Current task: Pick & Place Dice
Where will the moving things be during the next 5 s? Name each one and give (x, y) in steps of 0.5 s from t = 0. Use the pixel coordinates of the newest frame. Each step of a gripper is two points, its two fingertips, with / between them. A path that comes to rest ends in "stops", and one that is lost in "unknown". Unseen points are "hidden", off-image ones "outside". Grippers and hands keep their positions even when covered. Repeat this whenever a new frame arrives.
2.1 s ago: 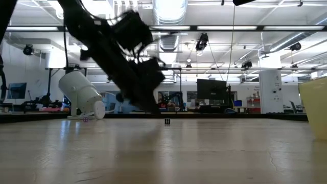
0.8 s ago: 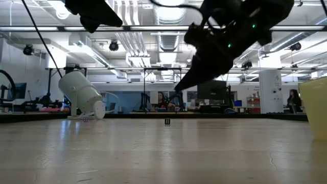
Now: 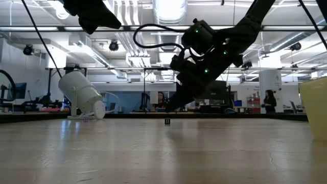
black die: (168, 122) (168, 122) (167, 122) (167, 122) (167, 122) (167, 122) (170, 121) (199, 83) (261, 46) hidden hidden
robot's right gripper: (166, 110)/(167, 110) (169, 120)/(170, 119) (164, 124)/(165, 123) (162, 125)/(163, 125) (162, 125)/(163, 125) (165, 125)/(166, 124) (166, 124)/(166, 124) (190, 90)/(189, 90) (271, 37)/(266, 40) outside outside

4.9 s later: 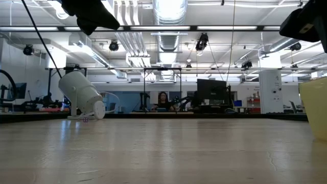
robot's left gripper: (118, 27)/(118, 27) (118, 27)/(118, 27) (115, 31)/(115, 31) (106, 43)/(106, 43) (87, 63)/(87, 63) (83, 69)/(83, 69) (81, 92)/(81, 92) (84, 109)/(84, 109) (86, 114)/(86, 114) (84, 114)/(84, 114) (86, 122)/(86, 122)
robot's right gripper: outside outside outside (320, 35)/(308, 42) (257, 19)/(255, 23) outside outside outside outside stops

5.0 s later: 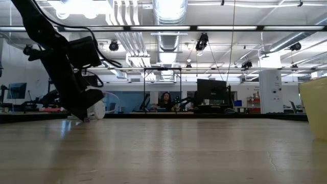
purple die: (87, 120) (98, 120) (119, 121) (139, 122) (150, 123) (154, 123) (159, 124) stops
robot's left gripper: (86, 122)/(86, 122) (98, 123)/(98, 123) (118, 126)/(118, 126) (138, 126)/(138, 126) (149, 124)/(150, 124) (144, 125)/(144, 125) (153, 121)/(153, 121) (137, 76)/(137, 76) (113, 35)/(113, 35) stops
robot's right gripper: outside outside outside outside outside outside outside (215, 14)/(215, 16) (179, 36)/(177, 40) (174, 64)/(173, 66) (149, 107)/(148, 106)

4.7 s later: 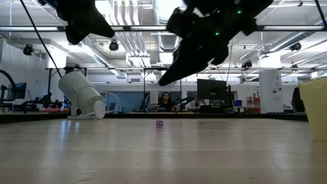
purple die: (159, 124) (159, 124) (165, 124) (168, 124) stops
robot's right gripper: (162, 83)/(161, 83) (148, 116)/(147, 115) (156, 122)/(155, 120) (163, 118)/(162, 117) (168, 115)/(168, 115) (167, 116)/(168, 116) (166, 116)/(168, 116) (168, 119)/(170, 119) (168, 120)/(169, 119) (168, 123)/(170, 122) (168, 123)/(169, 122)

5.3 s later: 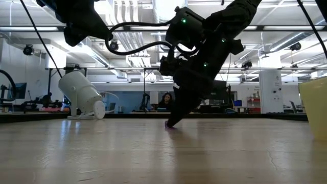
purple die: (168, 124) (168, 124) (168, 116) (181, 100) (241, 59) hidden hidden hidden hidden hidden hidden
robot's left gripper: (111, 38)/(111, 38) (112, 38)/(112, 38) (111, 38)/(111, 38) (111, 39)/(111, 39) (111, 40)/(111, 40) (111, 39)/(111, 39) (112, 38)/(112, 38) (112, 37)/(112, 37) (114, 23)/(114, 23) (93, 7)/(93, 7) outside
robot's right gripper: (169, 125)/(170, 124) (168, 124)/(169, 124) (168, 124)/(169, 124) (169, 99)/(169, 100) (233, 52)/(230, 54) outside outside outside outside outside outside

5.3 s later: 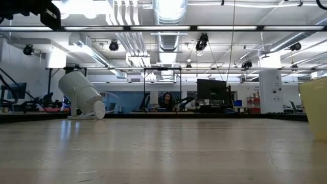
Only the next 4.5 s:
robot's left gripper: outside outside outside (53, 6)/(53, 6) (66, 31)/(66, 31) stops
robot's right gripper: outside outside outside outside (287, 26)/(287, 26) (268, 42)/(268, 42) stops

